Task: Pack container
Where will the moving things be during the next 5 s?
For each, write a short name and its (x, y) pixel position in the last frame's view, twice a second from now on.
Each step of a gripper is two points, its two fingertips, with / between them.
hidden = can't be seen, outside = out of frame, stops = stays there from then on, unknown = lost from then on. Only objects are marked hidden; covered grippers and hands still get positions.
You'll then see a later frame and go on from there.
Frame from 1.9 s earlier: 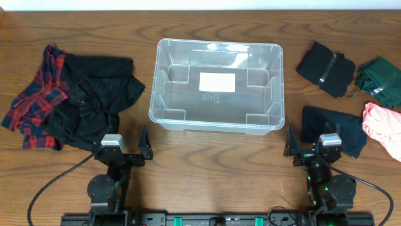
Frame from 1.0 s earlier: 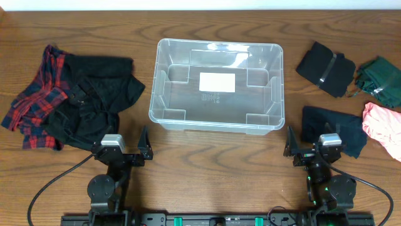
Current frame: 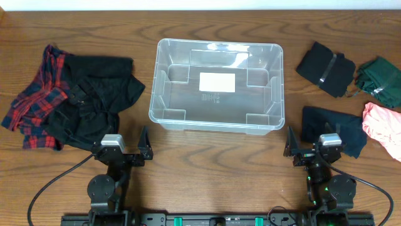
large black garment: (93, 100) (93, 100) (93, 100) (93, 100) (93, 100) (93, 100) (93, 100) (92, 98) (91, 61) (147, 38) (195, 55)
robot's left gripper: (113, 127)/(144, 127) (109, 127)/(142, 126) (103, 105)/(139, 107) (96, 87)/(130, 85) (96, 97)/(127, 94) (91, 111)/(121, 108) (92, 117)/(120, 116) (104, 111)/(106, 111) (92, 76)/(95, 76) (124, 51)/(127, 52) (200, 69)/(202, 72)

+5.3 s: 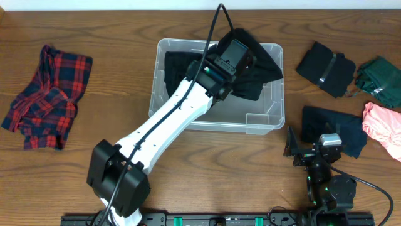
large black garment: (221, 70) (222, 80) (221, 85) stops
robot's left gripper: (207, 76)/(208, 78) (201, 67)/(213, 85) (202, 57)/(214, 73) (235, 40)/(247, 54) (237, 41)/(250, 53) (237, 58)/(248, 68) (237, 69)/(247, 79) (219, 41)/(240, 59) (80, 45)/(118, 46) (55, 77)/(88, 74) (58, 94)/(88, 94)

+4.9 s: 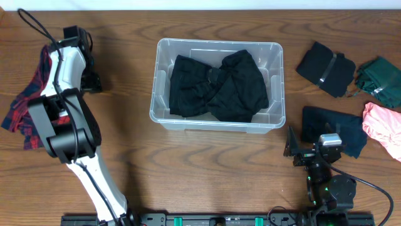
red plaid shirt: (48, 98) (47, 98) (44, 99) (55, 83) (93, 55) (165, 46) (213, 65) (215, 78) (222, 89) stops
robot's left gripper: (59, 93)/(89, 93) (51, 96)/(81, 95) (59, 95)/(67, 94) (60, 92)/(62, 92) (65, 36)/(67, 36) (178, 40)/(180, 41) (205, 57)/(206, 58) (220, 61)/(227, 79) (216, 58)/(229, 77) (208, 63)/(221, 75) (214, 70)/(226, 81)

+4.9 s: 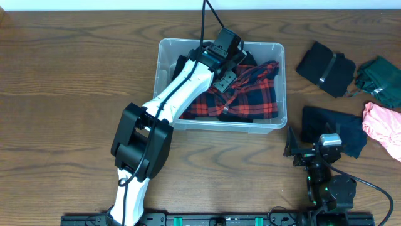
robot's left gripper: (214, 70)/(227, 82) (210, 57)/(226, 70) (211, 85)/(227, 94) (208, 82)/(224, 91) (139, 52)/(170, 57) (71, 62)/(106, 55) (67, 64)/(102, 55) stops
robot's right gripper: (291, 127)/(325, 125) (291, 127)/(325, 125) (291, 127)/(325, 125) (291, 127)/(325, 125) (291, 127)/(325, 125) (291, 127)/(325, 125) (291, 125)/(324, 123) (325, 68)/(363, 74) (349, 63)/(378, 73) (336, 72)/(358, 80) (332, 78)/(350, 87)

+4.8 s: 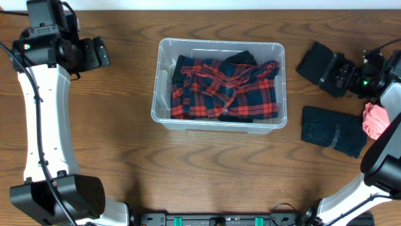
small black taped cloth bundle: (326, 69) (327, 68) (329, 65) (319, 36) (318, 26) (328, 30) (337, 33) (337, 34) (342, 36) (347, 39) (338, 44)
green taped cloth bundle: (381, 81) hidden hidden (305, 89) (305, 83) (319, 89) (327, 94) (321, 84) (331, 88) (340, 90) (336, 89)
robot's right gripper: (334, 74)/(353, 83) (331, 78)/(348, 87) (340, 77)/(340, 77) (352, 38)/(353, 38) (325, 36)/(326, 36) (344, 42)/(345, 42) (350, 43)/(350, 43) (348, 44)/(348, 45) (359, 45)/(359, 45) (356, 50)/(358, 50) (348, 52)/(350, 53)

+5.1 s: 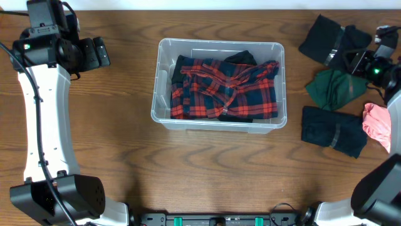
small black taped cloth bundle: (335, 45) (319, 64) (315, 68) (315, 68) (315, 67) (324, 48) (331, 30) (256, 32) (206, 46) (184, 60) (184, 60)
robot's right gripper: (346, 54)/(347, 54) (329, 71)/(333, 73) (322, 65)/(339, 72) (320, 65)/(339, 72) (323, 72)/(331, 75) (325, 68)/(326, 68) (342, 32)/(343, 32) (266, 31)/(267, 31) (205, 49)/(205, 49) (192, 59)/(199, 59) (182, 62)/(204, 57)

